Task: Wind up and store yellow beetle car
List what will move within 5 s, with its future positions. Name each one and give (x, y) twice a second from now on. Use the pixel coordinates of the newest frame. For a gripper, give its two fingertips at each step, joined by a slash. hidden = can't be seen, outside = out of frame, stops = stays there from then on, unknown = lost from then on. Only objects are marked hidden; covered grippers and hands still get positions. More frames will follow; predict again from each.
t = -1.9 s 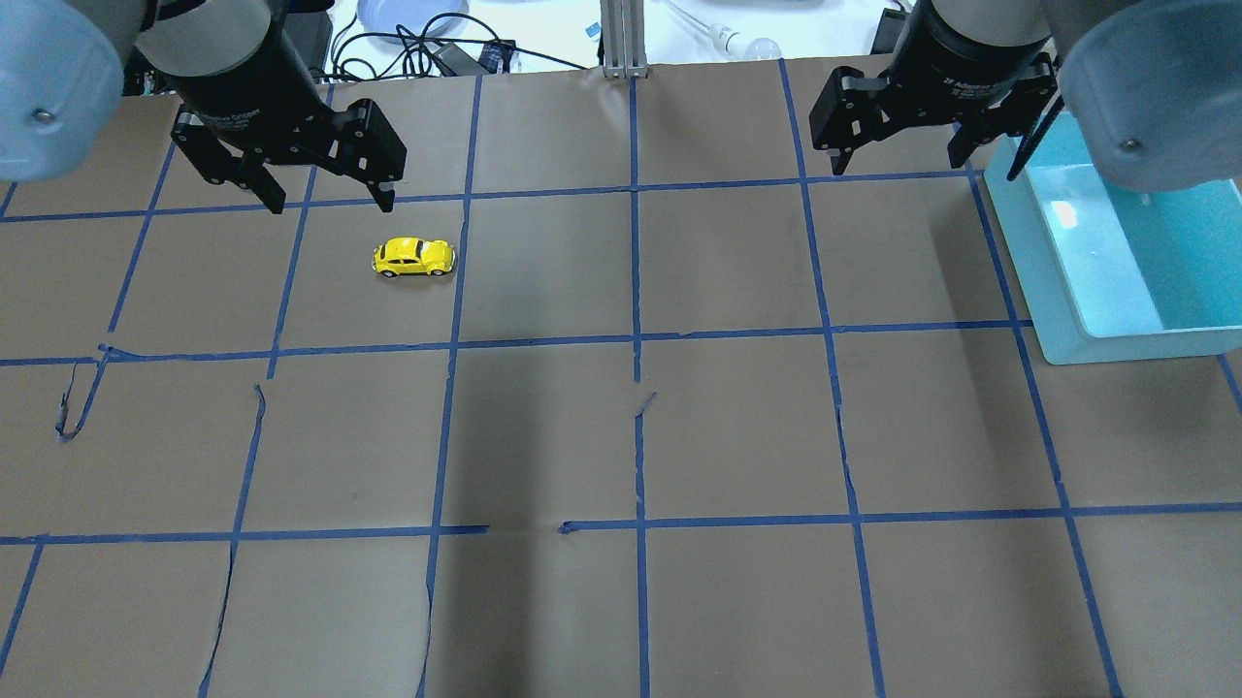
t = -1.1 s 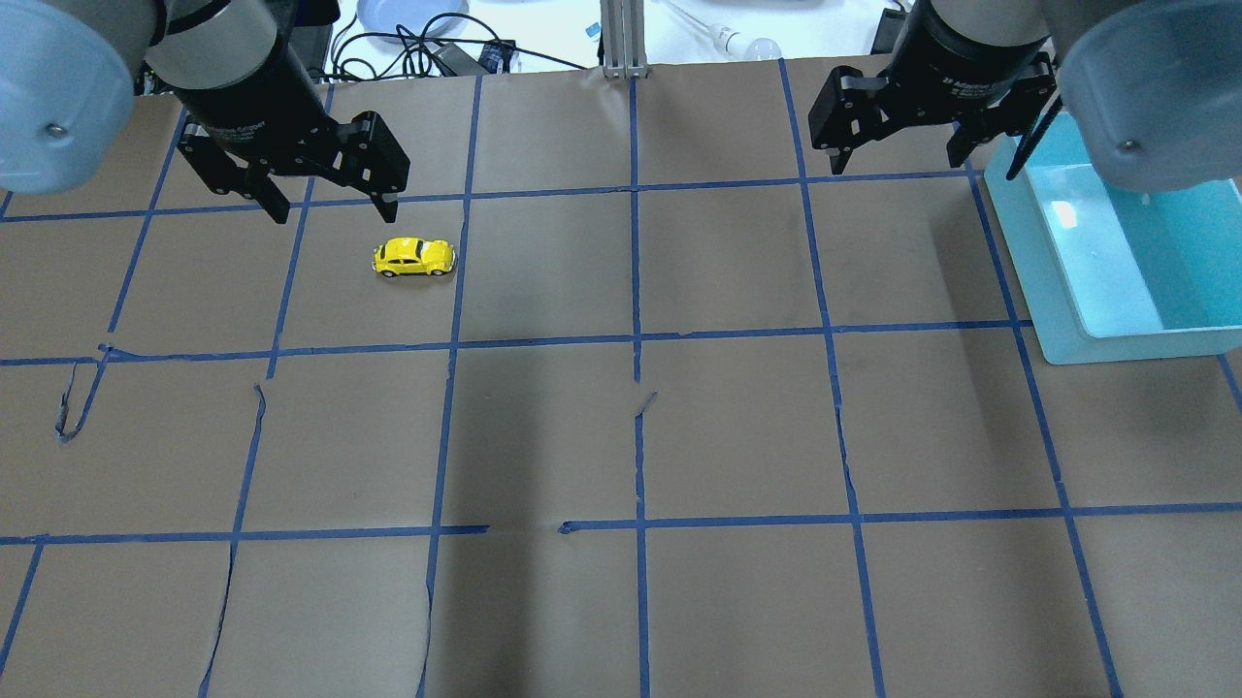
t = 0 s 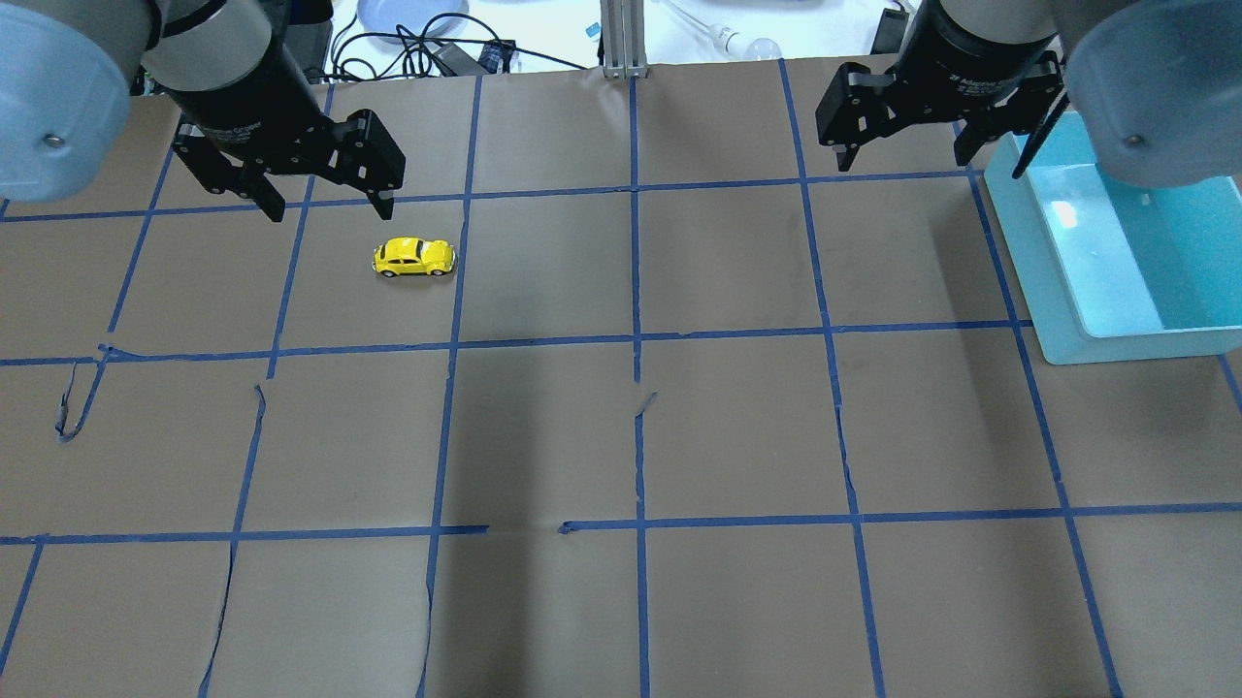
robot's left gripper: (286, 214)/(385, 210) (285, 214)/(384, 210) (281, 214)/(381, 209) (278, 214)/(378, 209) (277, 213)/(377, 208) (252, 203)/(345, 180) (283, 234)/(343, 175) (346, 251)/(373, 185) (383, 265)/(397, 206) (397, 266)/(409, 211) (405, 278)/(416, 226)

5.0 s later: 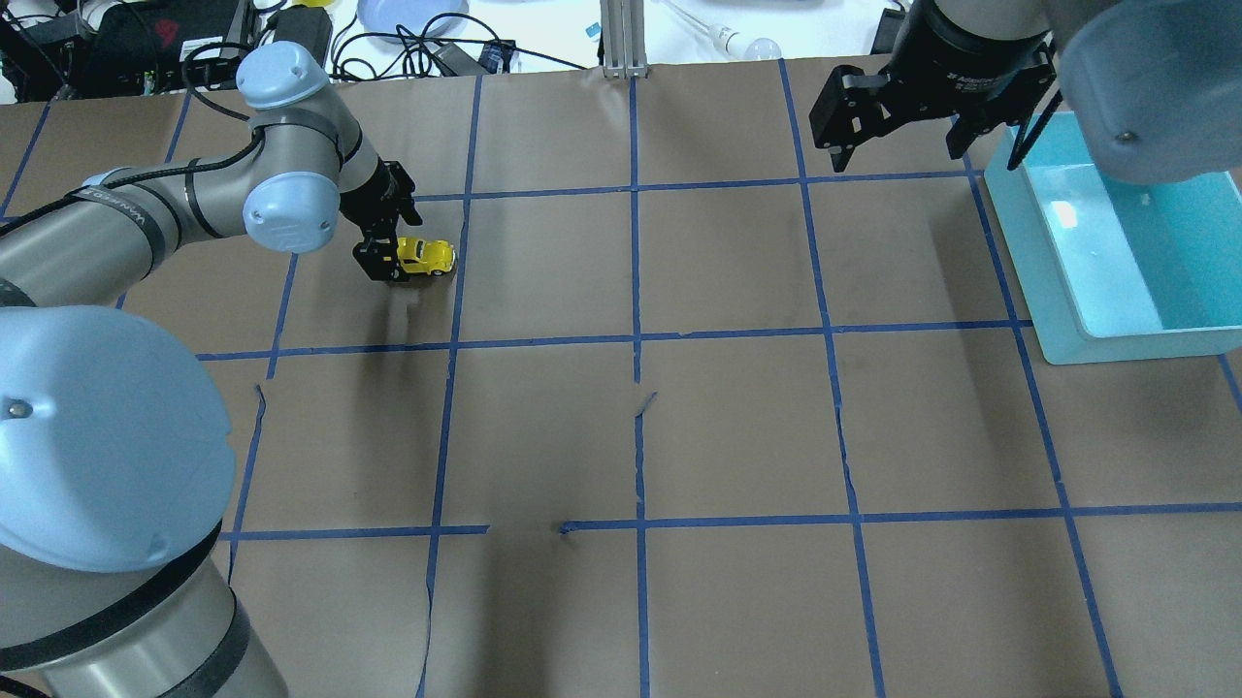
yellow beetle toy car: (413, 256) (414, 254) (422, 245) (496, 231) (511, 246) (492, 251) (457, 253) (413, 254) (380, 255) (406, 255) (504, 251)
robot's left gripper: (405, 278)/(416, 225) (409, 276)/(418, 235) (415, 256)/(419, 230) (488, 239)/(489, 212) (512, 255)/(513, 229) (499, 263)/(501, 239) (459, 258)/(461, 233) (414, 268)/(418, 243) (376, 268)/(382, 243) (342, 271)/(348, 245) (339, 258)/(350, 216)

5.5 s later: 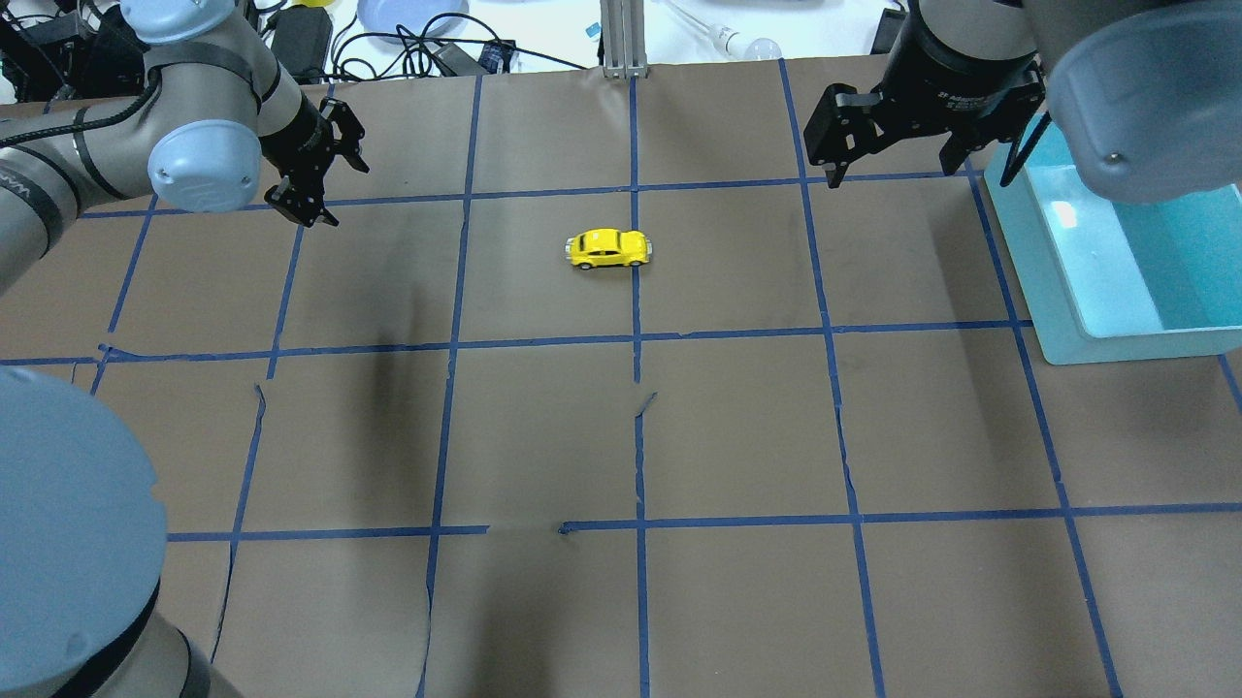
yellow beetle toy car: (607, 248) (857, 237) (951, 233) (951, 233) (951, 233) (951, 233) (951, 233) (951, 233) (953, 233) (970, 230) (1043, 212)
robot's left gripper: (333, 218)/(360, 171) (284, 171)/(357, 139) (283, 195)/(368, 174) (285, 216)/(375, 200) (295, 247)/(388, 227) (291, 267)/(384, 249) (272, 252)/(367, 240) (279, 242)/(373, 228) (272, 236)/(366, 223) (274, 236)/(368, 223) (256, 236)/(354, 226)
robot's right gripper: (836, 177)/(941, 165) (840, 176)/(944, 163) (842, 173)/(944, 157) (813, 185)/(895, 164) (893, 184)/(931, 136) (948, 208)/(944, 148) (962, 243)/(945, 186) (965, 253)/(943, 199) (961, 257)/(945, 213) (961, 241)/(953, 214) (1011, 201)/(1004, 171)

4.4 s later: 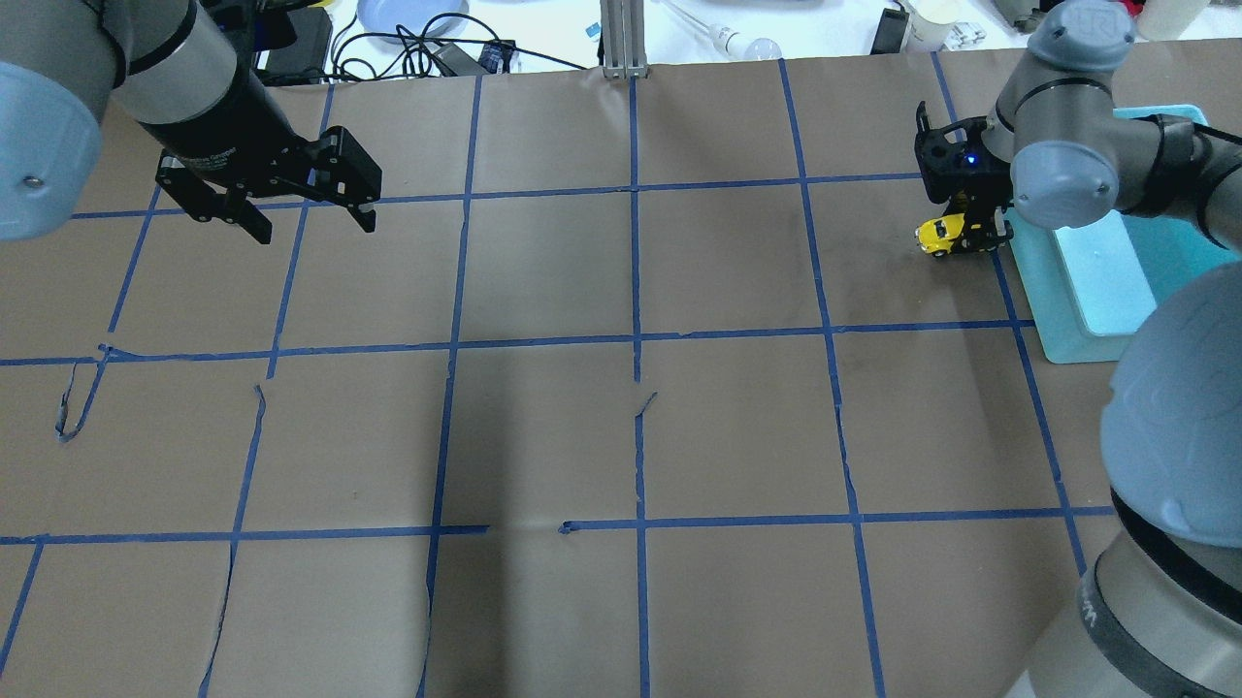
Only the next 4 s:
yellow beetle toy car: (959, 233) (1032, 215) (1104, 198) (1138, 222) (1118, 234) (1108, 239) stops
robot's right gripper: (959, 245)/(951, 218) (994, 207)/(987, 178) (1121, 203)/(1115, 173) (1143, 229)/(1136, 201) (1137, 233)/(1127, 193) (1128, 176)/(1133, 112) (948, 146)/(992, 96) (867, 117)/(957, 107) (833, 149)/(939, 139)

